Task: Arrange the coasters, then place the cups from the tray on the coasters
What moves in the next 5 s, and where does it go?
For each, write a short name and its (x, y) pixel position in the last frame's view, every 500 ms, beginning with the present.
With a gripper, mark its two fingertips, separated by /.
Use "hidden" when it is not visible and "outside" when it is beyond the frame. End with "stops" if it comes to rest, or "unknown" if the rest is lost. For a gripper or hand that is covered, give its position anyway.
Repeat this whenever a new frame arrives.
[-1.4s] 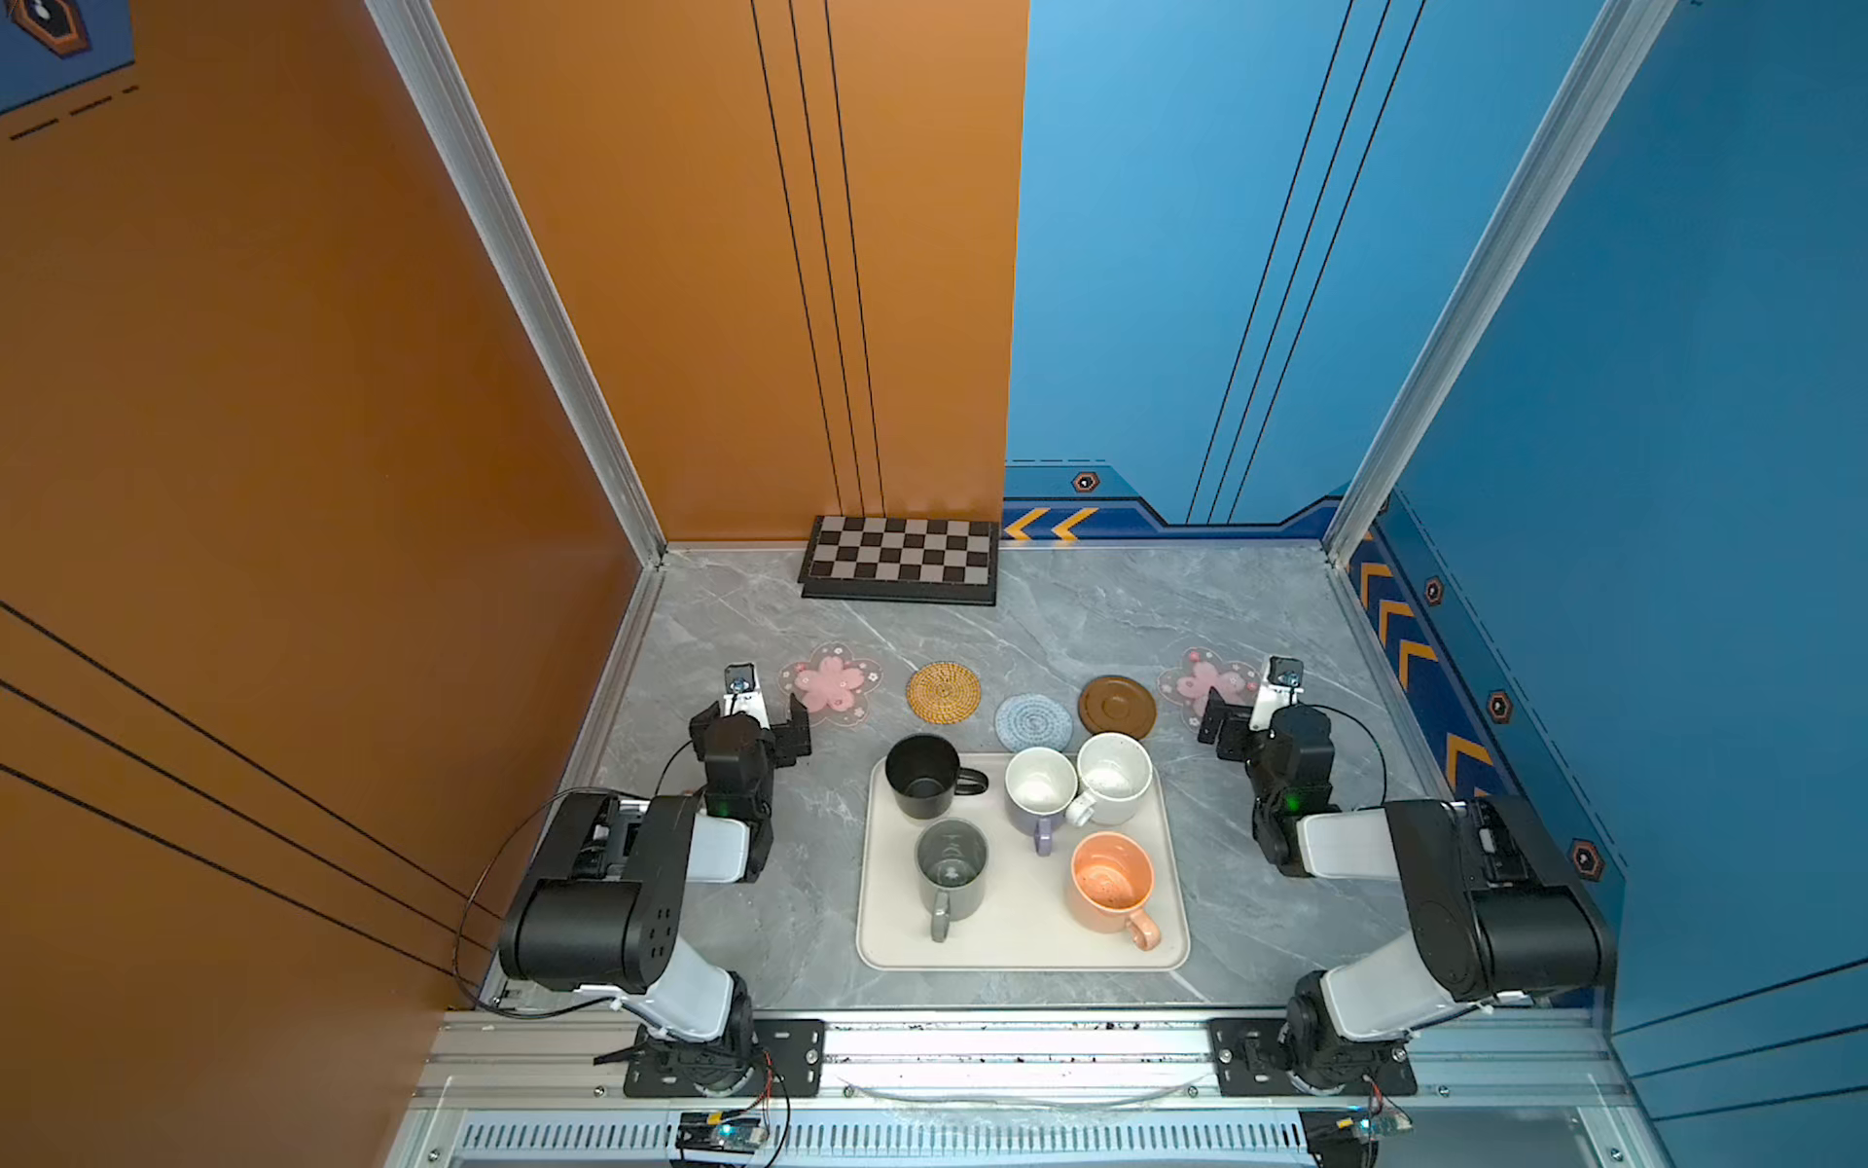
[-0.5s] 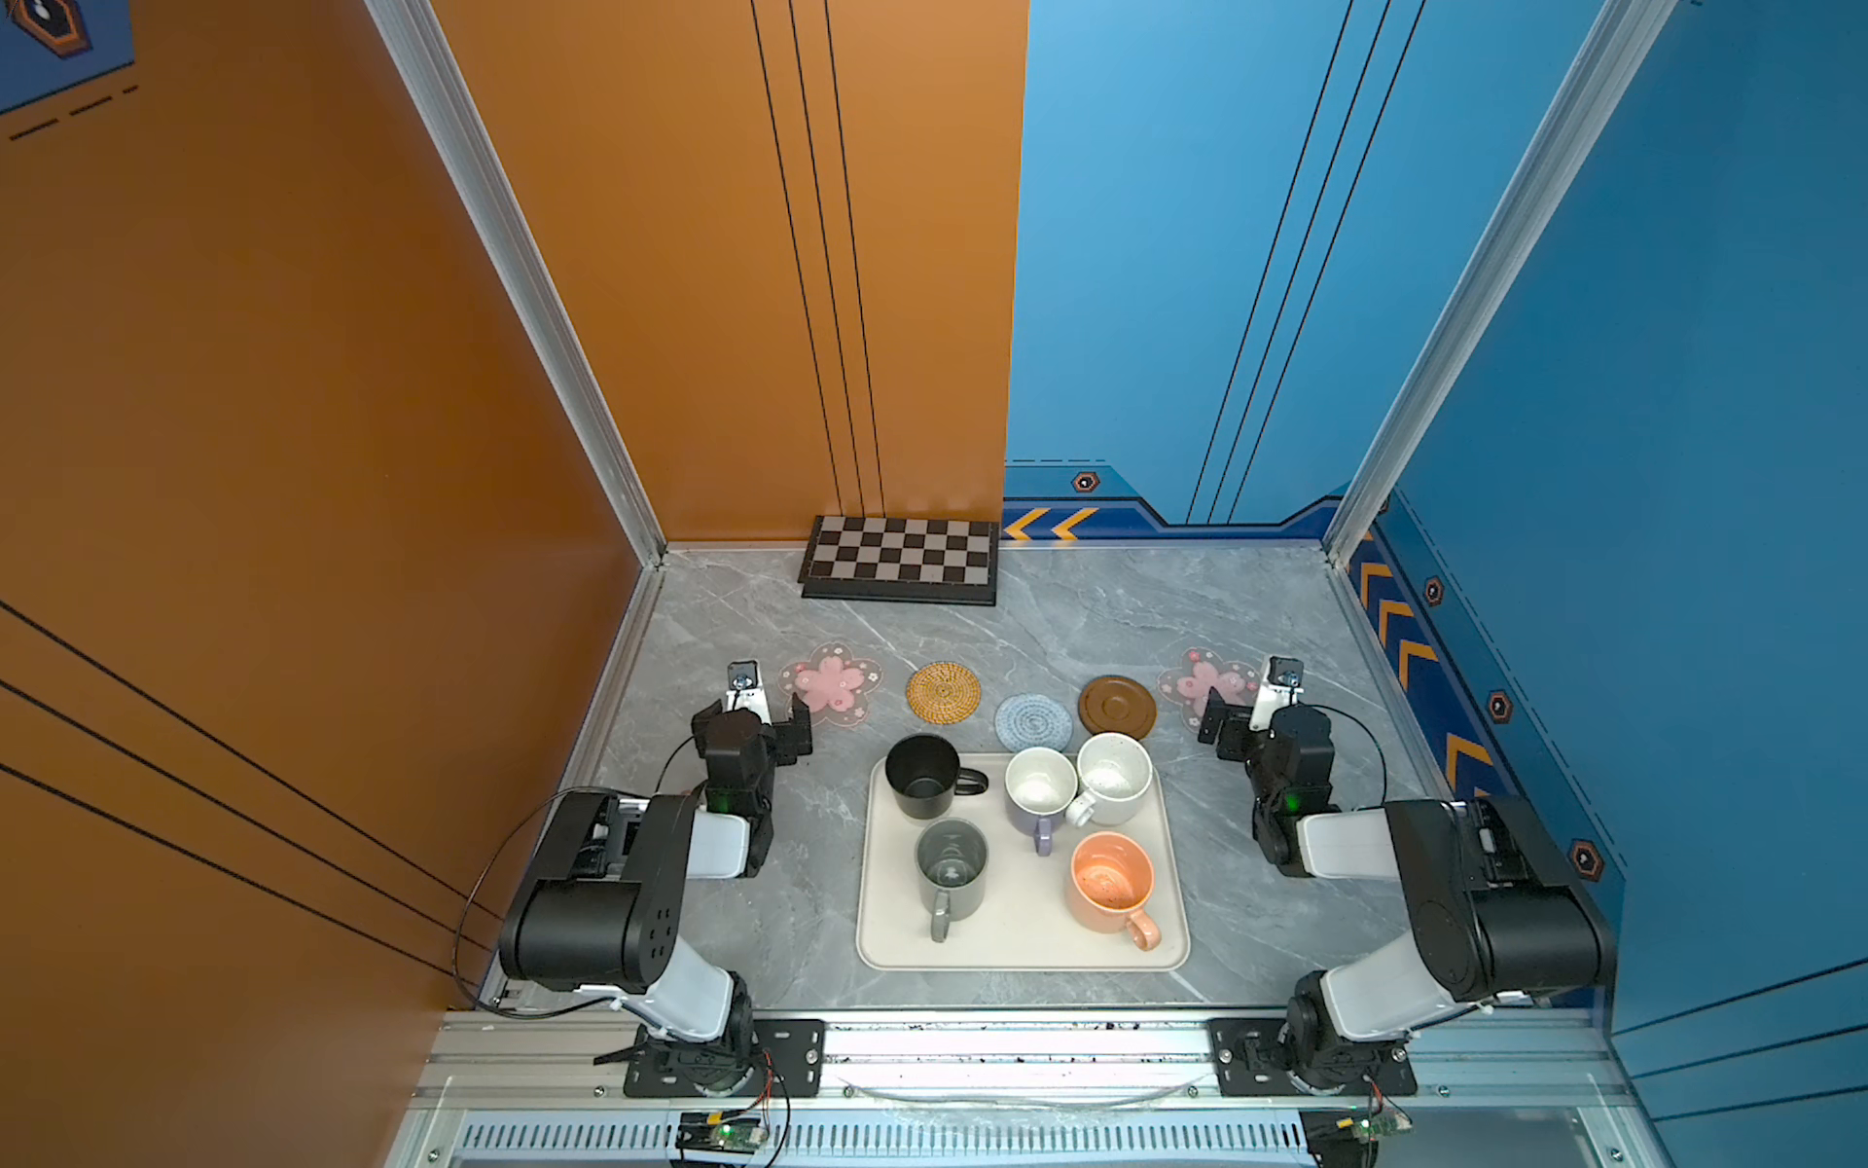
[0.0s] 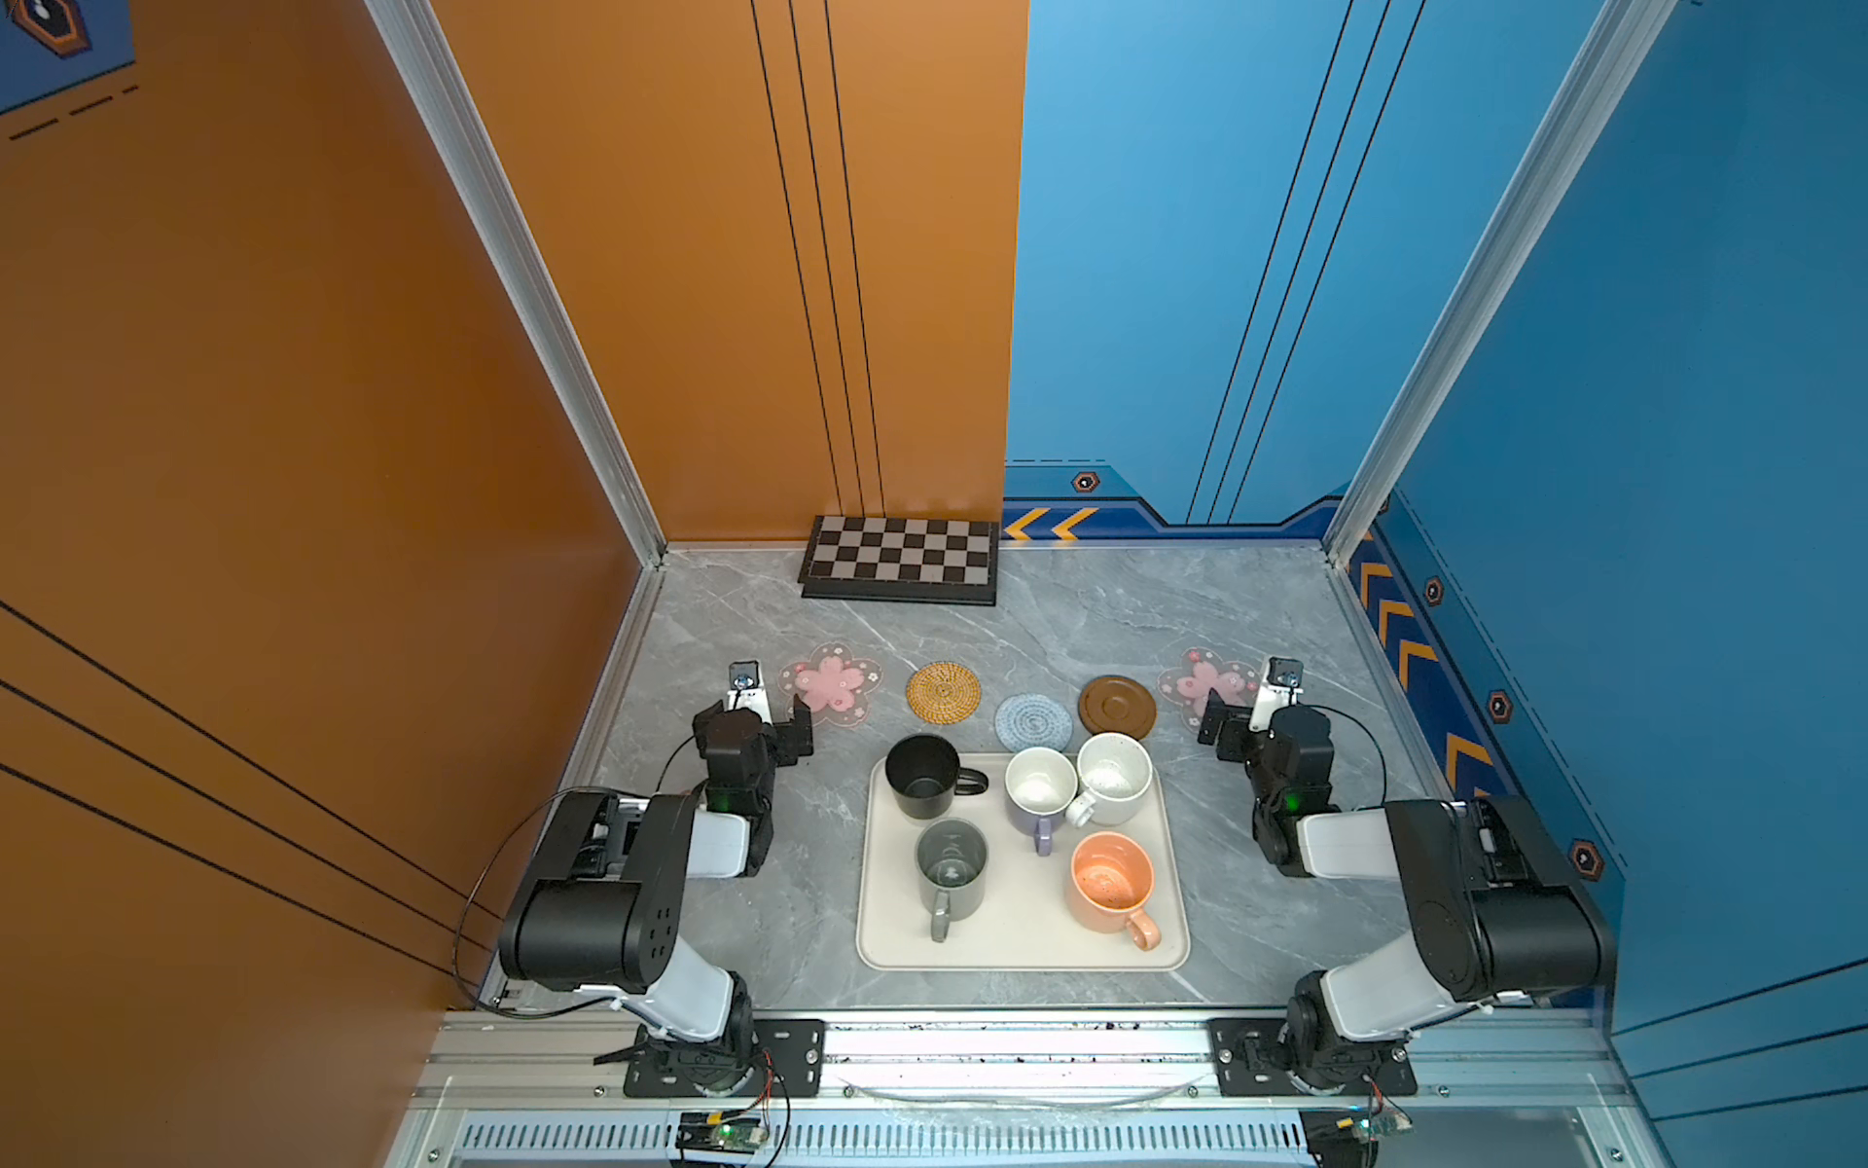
robot's left gripper: (727, 704)/(796, 700) (724, 704)/(794, 699) (719, 656)/(796, 649) (730, 632)/(813, 628) (763, 630)/(842, 629) (812, 615)/(887, 619) (815, 611)/(891, 611) (815, 617)/(891, 615) (805, 630)/(880, 624) (792, 640)/(866, 628) (782, 642)/(855, 625)
robot's right gripper: (1214, 693)/(1286, 702) (1213, 694)/(1285, 703) (1237, 652)/(1313, 667) (1257, 642)/(1338, 662) (1249, 641)/(1331, 658) (1243, 646)/(1324, 661) (1240, 688)/(1301, 702) (1213, 728)/(1261, 742) (1184, 732)/(1231, 745) (1183, 718)/(1229, 730) (1178, 696)/(1223, 707)

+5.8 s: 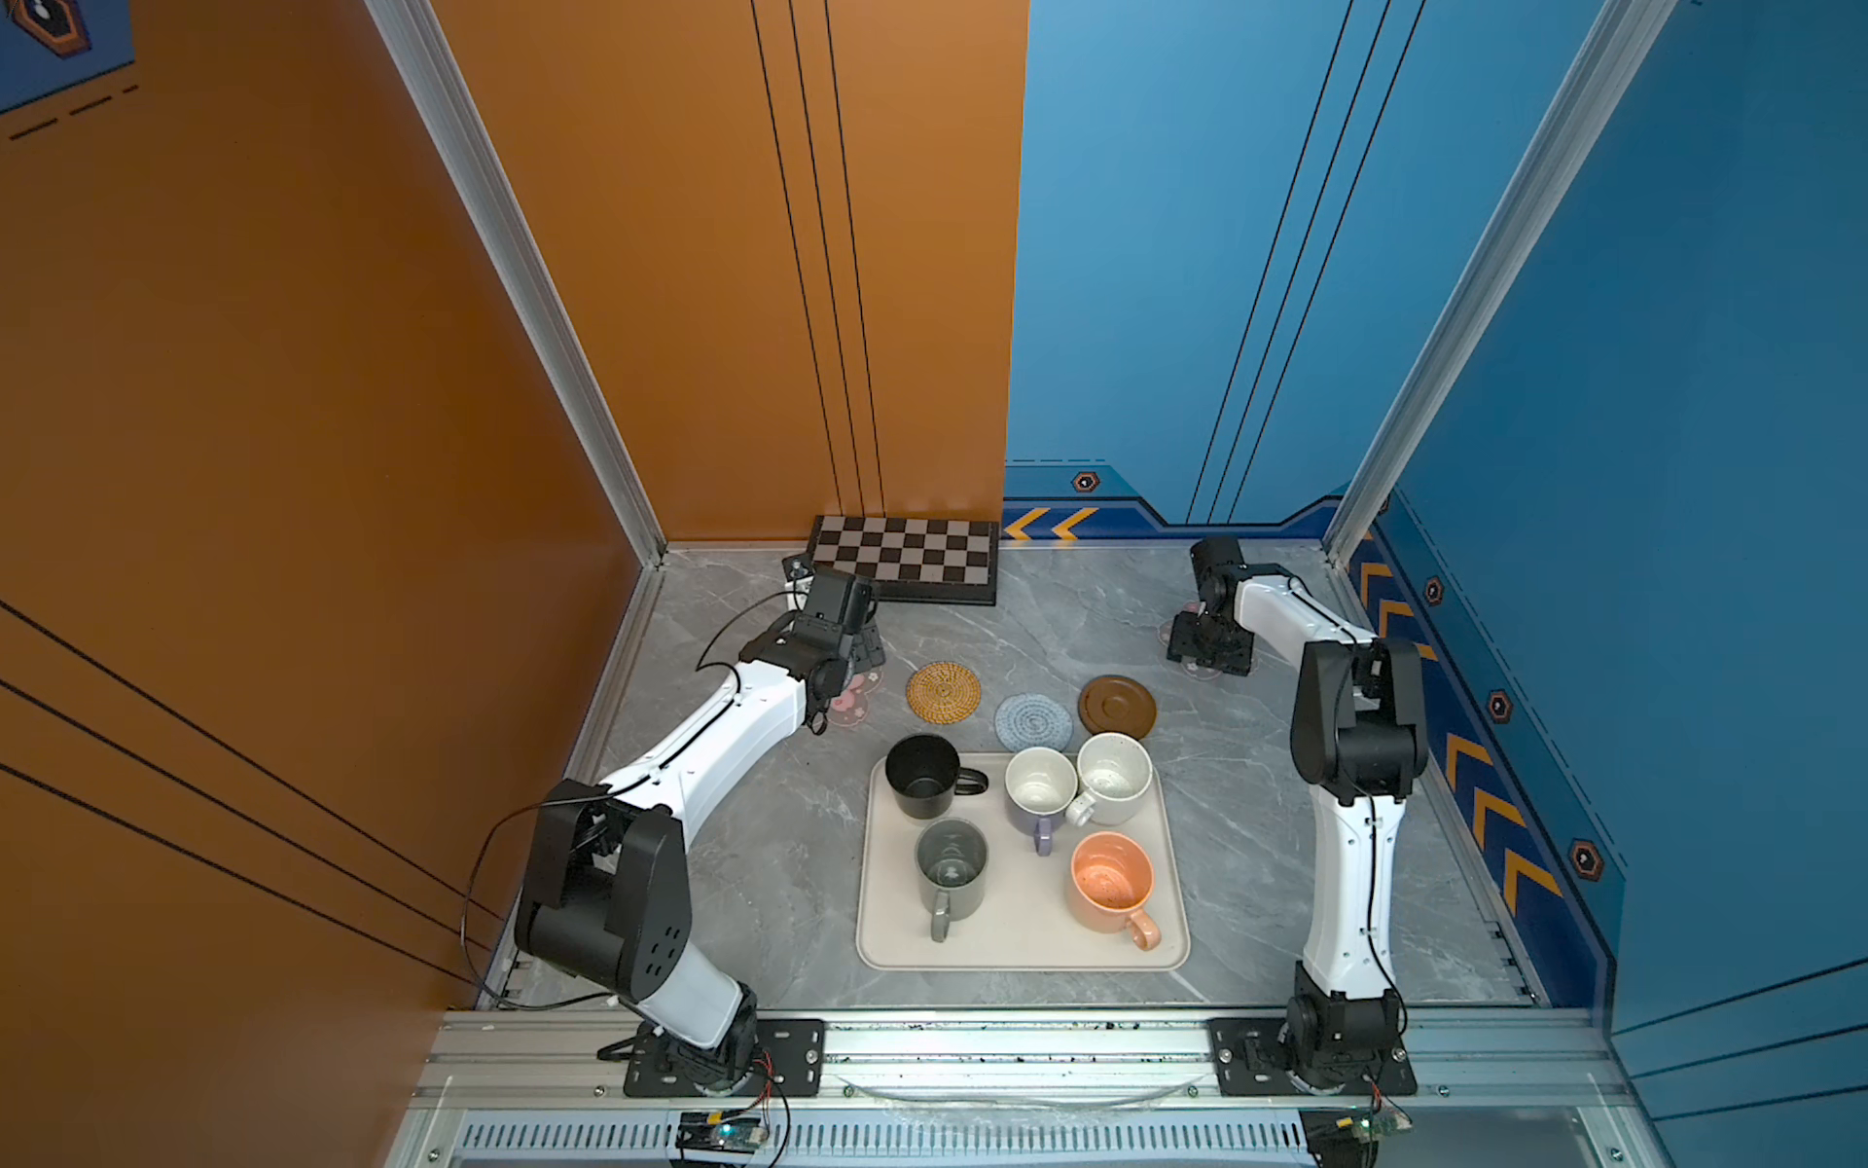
pink flower coaster: (1205, 639) (1205, 632) (1205, 631) (1205, 631) (1205, 631) (1207, 623) (1210, 612) stops
robot's left gripper: (785, 654)/(855, 635) (798, 660)/(865, 642) (804, 661)/(870, 642) (801, 662)/(869, 642) (803, 662)/(870, 641) (804, 663)/(870, 641) (808, 668)/(874, 646) (825, 668)/(891, 649) (833, 665)/(898, 646) (828, 656)/(894, 637) (806, 669)/(870, 650)
robot's right gripper: (1180, 659)/(1224, 669) (1179, 652)/(1221, 662) (1179, 653)/(1222, 663) (1181, 660)/(1223, 670) (1181, 668)/(1224, 679) (1180, 656)/(1222, 666) (1186, 639)/(1227, 650) (1183, 620)/(1223, 632) (1180, 620)/(1220, 633) (1158, 620)/(1202, 628) (1104, 688)/(1146, 687)

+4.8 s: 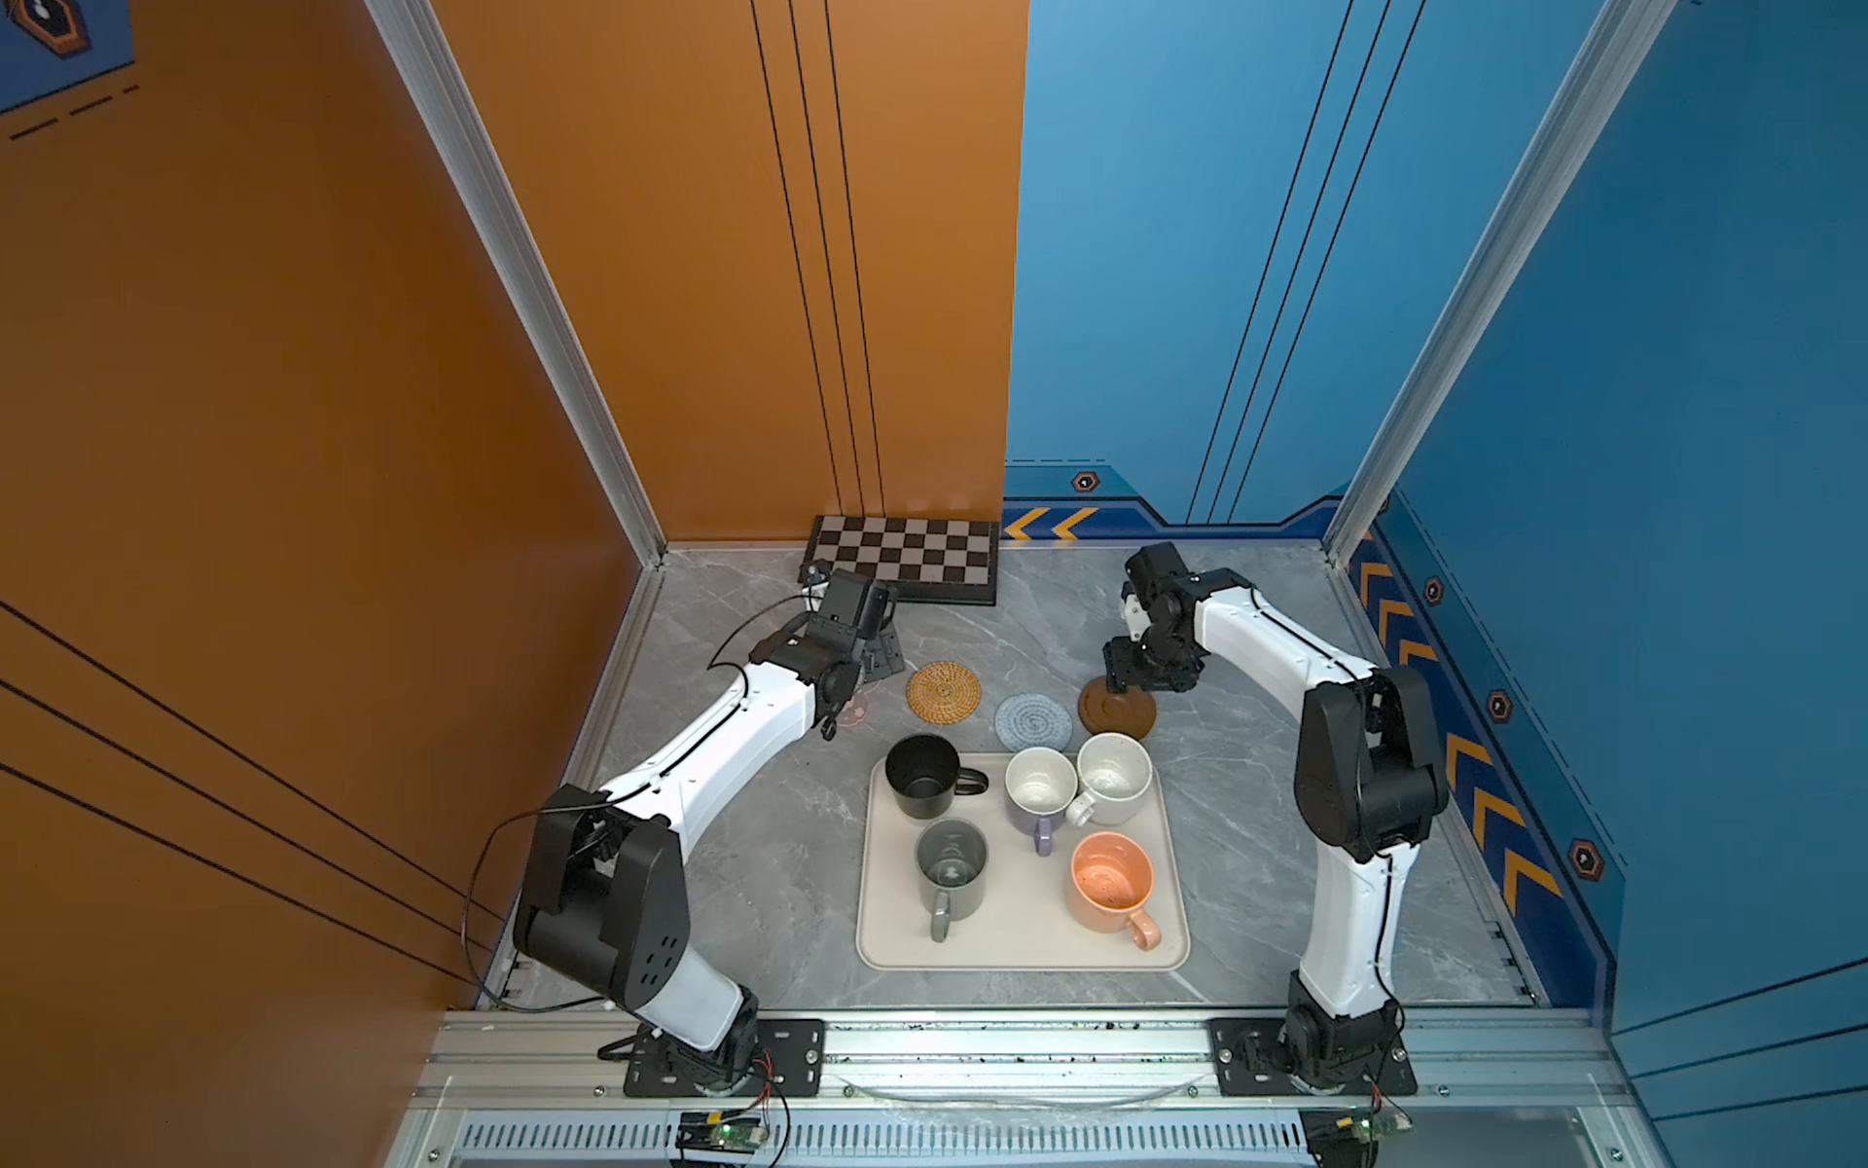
brown wooden coaster: (1115, 707) (1115, 707) (1115, 707) (1119, 691) (1125, 665) (1131, 641) stops
robot's right gripper: (1111, 687)/(1154, 685) (1092, 705)/(1132, 703) (1094, 708)/(1133, 708) (1105, 678)/(1143, 680) (1106, 644)/(1143, 647) (1114, 620)/(1150, 624) (1117, 611)/(1154, 616) (1161, 599)/(1202, 607) (1162, 622)/(1202, 630) (1132, 642)/(1172, 647) (1132, 638)/(1173, 645)

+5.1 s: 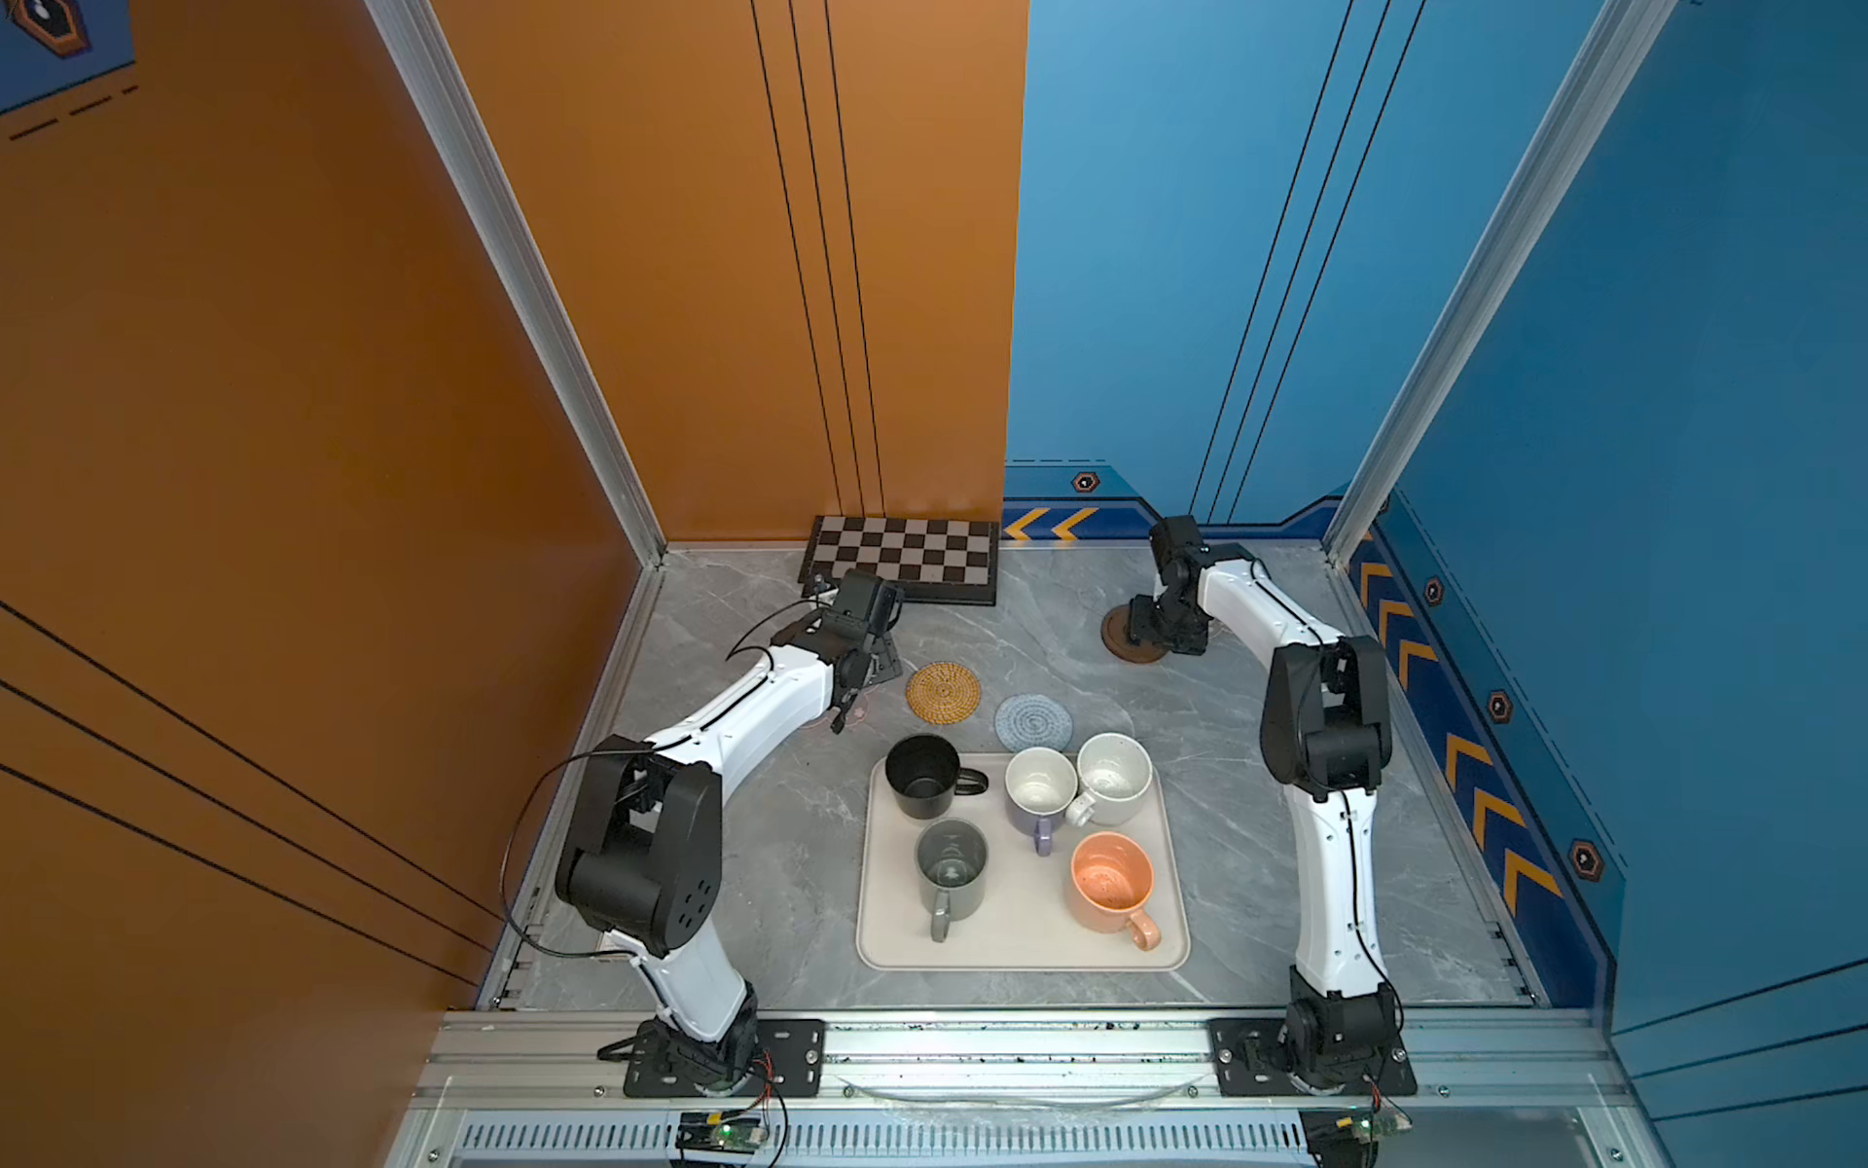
brown wooden coaster: (1135, 634) (1135, 634) (1118, 631) (1115, 628) (1115, 627) (1115, 626) (1115, 615) (1115, 594) stops
robot's right gripper: (1133, 641)/(1174, 648) (1132, 640)/(1171, 647) (1120, 620)/(1154, 632) (1124, 621)/(1162, 634) (1111, 637)/(1151, 644) (1100, 663)/(1139, 668) (1096, 642)/(1134, 649) (1100, 612)/(1136, 623) (1098, 604)/(1133, 615) (1091, 605)/(1129, 613) (1070, 635)/(1110, 637)

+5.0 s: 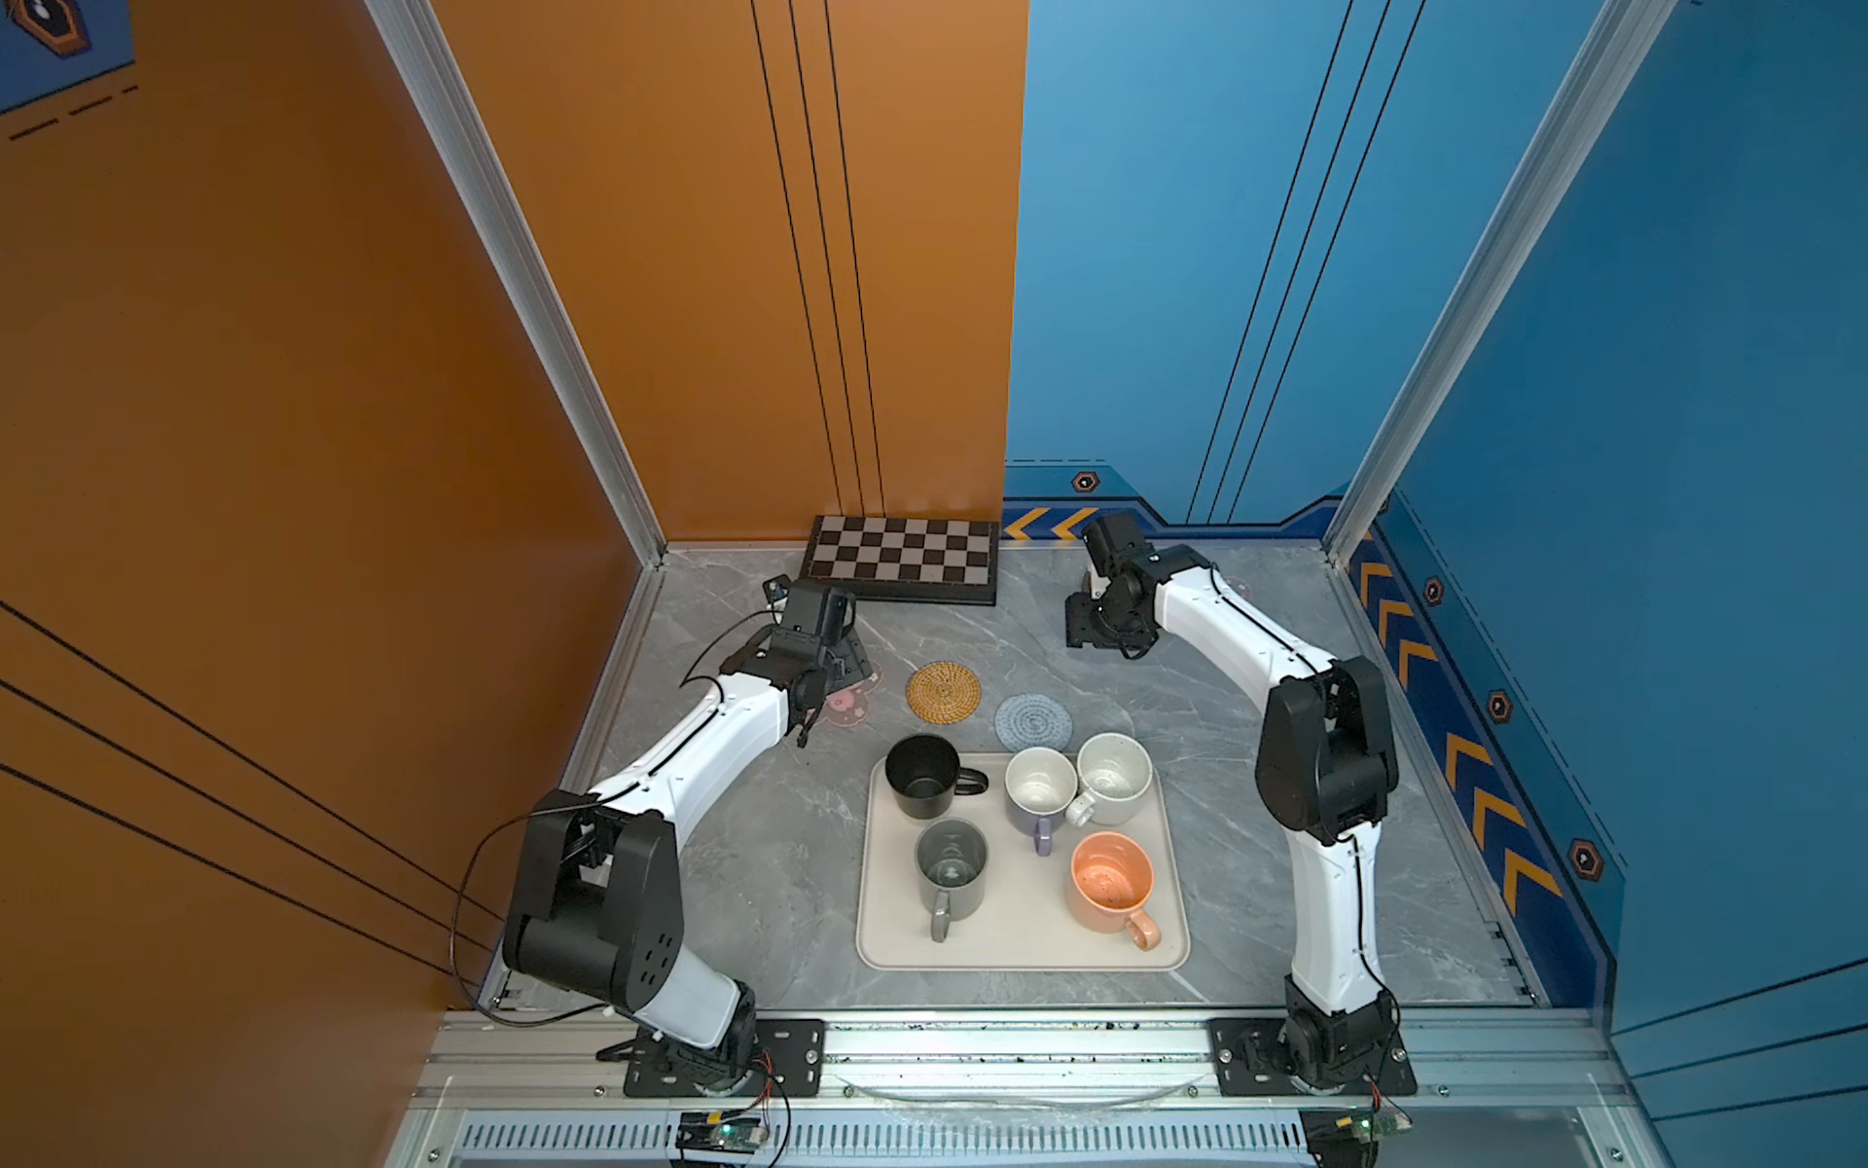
light blue round coaster: (1030, 724) (1030, 724) (1030, 724) (1042, 710) (1068, 683) (1053, 660) (1045, 648) stops
woven straw coaster: (943, 692) (943, 692) (943, 692) (943, 692) (943, 692) (943, 692) (943, 692) (949, 682) (954, 672) (954, 645) (954, 645)
robot's left gripper: (795, 676)/(849, 653) (795, 690)/(844, 666) (800, 703)/(848, 679) (800, 703)/(848, 680) (803, 698)/(851, 675) (827, 694)/(874, 673) (893, 686)/(931, 672) (939, 700)/(954, 695) (958, 664)/(972, 659) (956, 636)/(970, 631) (882, 622)/(900, 615)
robot's right gripper: (1070, 635)/(1110, 637) (1038, 674)/(1078, 670) (1011, 716)/(1050, 709) (1019, 709)/(1057, 704) (1048, 671)/(1085, 671) (1029, 636)/(1065, 638) (1029, 632)/(1065, 635) (1070, 612)/(1110, 614) (1097, 644)/(1140, 646) (1094, 656)/(1136, 659) (1065, 675)/(1105, 677)

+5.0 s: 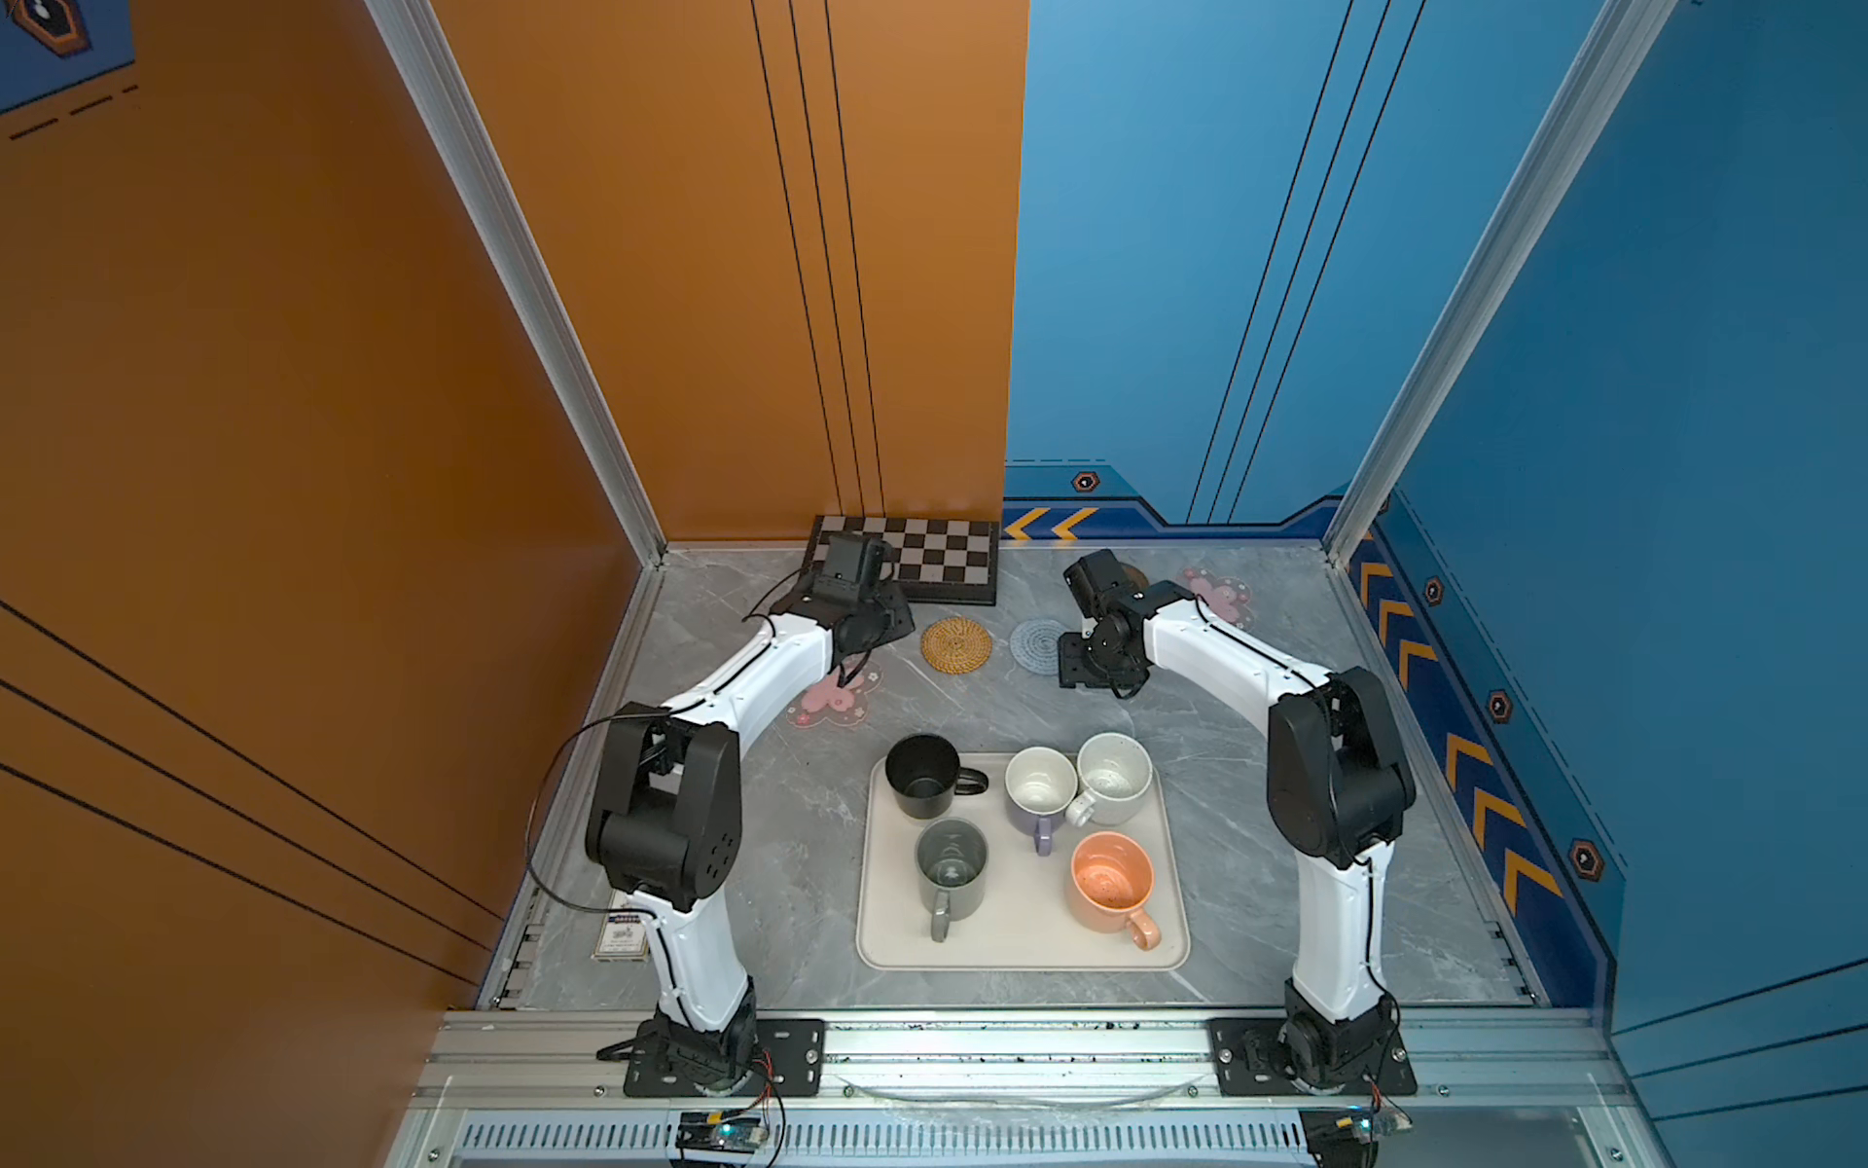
woven straw coaster: (954, 645) (954, 645) (954, 645) (954, 645) (954, 645) (966, 639) (978, 630) (985, 628) stops
pink flower coaster: (832, 683) (832, 683) (832, 683) (832, 683) (858, 689) (899, 689) (943, 687) (966, 684) (967, 683) (975, 686) (987, 689)
robot's left gripper: (882, 622)/(900, 615) (765, 677)/(796, 657) (764, 686)/(797, 665) (772, 679)/(805, 655) (804, 681)/(836, 660) (845, 691)/(878, 672) (896, 710)/(930, 695) (927, 713)/(960, 699) (881, 644)/(913, 628) (909, 650)/(941, 638) (931, 666)/(964, 653)

